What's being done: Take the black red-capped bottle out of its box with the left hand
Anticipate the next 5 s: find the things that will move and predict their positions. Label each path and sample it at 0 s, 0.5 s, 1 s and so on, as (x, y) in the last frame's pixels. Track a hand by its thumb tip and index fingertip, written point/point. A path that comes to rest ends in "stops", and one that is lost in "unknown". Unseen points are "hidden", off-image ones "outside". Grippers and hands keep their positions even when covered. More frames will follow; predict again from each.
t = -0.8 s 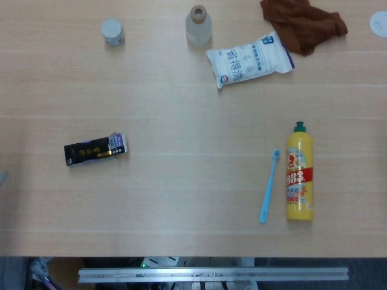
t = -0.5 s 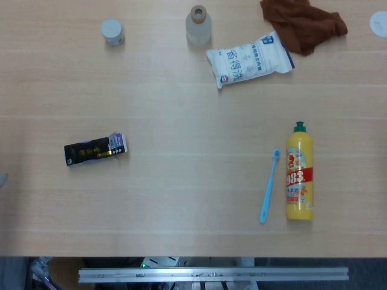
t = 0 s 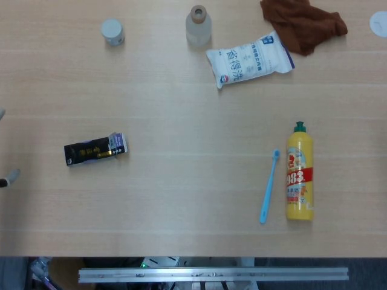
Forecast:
left robot hand: (18, 171)/(4, 111) (39, 174)/(31, 118) (53, 176)/(51, 120) (66, 176)/(69, 122) (72, 173)/(76, 122) (75, 168)/(78, 122) (73, 162)/(75, 117) (73, 160)/(74, 126) (72, 160)/(73, 132) (71, 159)/(72, 133) (68, 157)/(69, 131)

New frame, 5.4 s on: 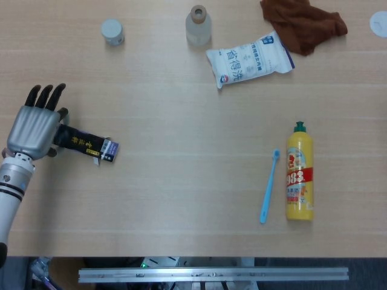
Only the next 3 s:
black and purple carton box: (86, 143) (86, 121) (79, 103) (68, 129) (71, 150) (72, 153) (71, 153)
black bottle with red cap: hidden (97, 122) (106, 115) stops
left robot hand: (62, 149)/(66, 124) (68, 128)/(75, 106) (59, 110)/(67, 88) (46, 140)/(48, 112) (49, 161)/(49, 132) (44, 143)/(41, 100) (18, 138)/(11, 102)

